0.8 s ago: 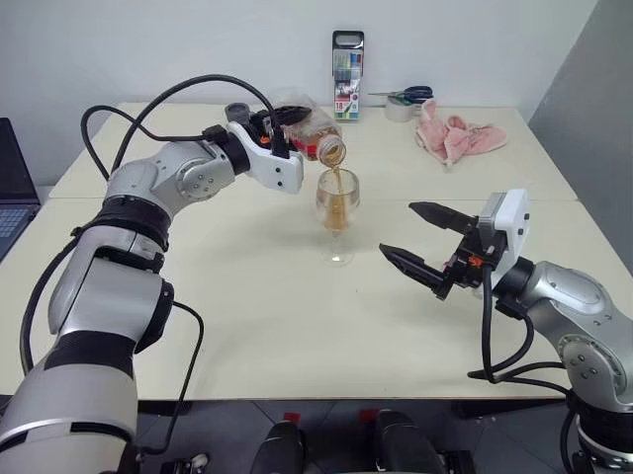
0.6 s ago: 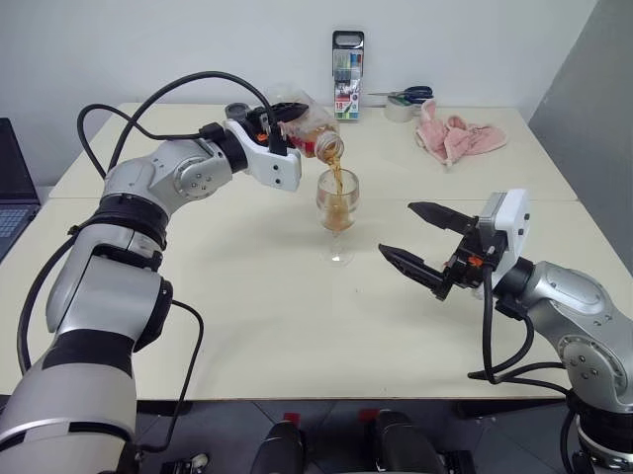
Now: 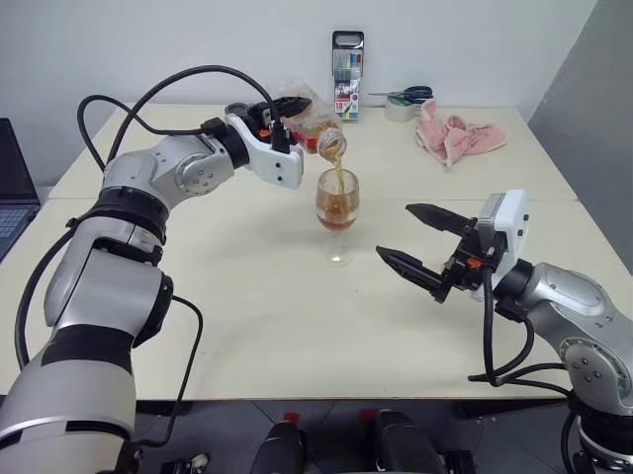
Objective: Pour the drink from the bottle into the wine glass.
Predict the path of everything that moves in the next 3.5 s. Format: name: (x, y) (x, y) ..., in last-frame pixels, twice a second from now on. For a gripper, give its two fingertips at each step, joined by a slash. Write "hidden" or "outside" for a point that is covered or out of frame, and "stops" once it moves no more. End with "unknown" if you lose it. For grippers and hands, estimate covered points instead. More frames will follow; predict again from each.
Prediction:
clear plastic bottle with red label: (308, 118) (305, 108) (305, 111) (280, 118) (256, 125) (212, 206) (209, 219) (209, 219)
left gripper: (312, 101)/(297, 129) (309, 91)/(296, 119) (310, 96)/(296, 123) (291, 116)/(267, 118) (273, 135)/(238, 114) (226, 207)/(191, 203) (229, 228)/(191, 224) (226, 242)/(184, 232)
right gripper: (405, 207)/(376, 248) (405, 207)/(375, 248) (405, 206)/(376, 247) (387, 207)/(359, 252) (369, 208)/(342, 258) (338, 231)/(319, 283) (328, 227)/(310, 279) (345, 227)/(319, 270)

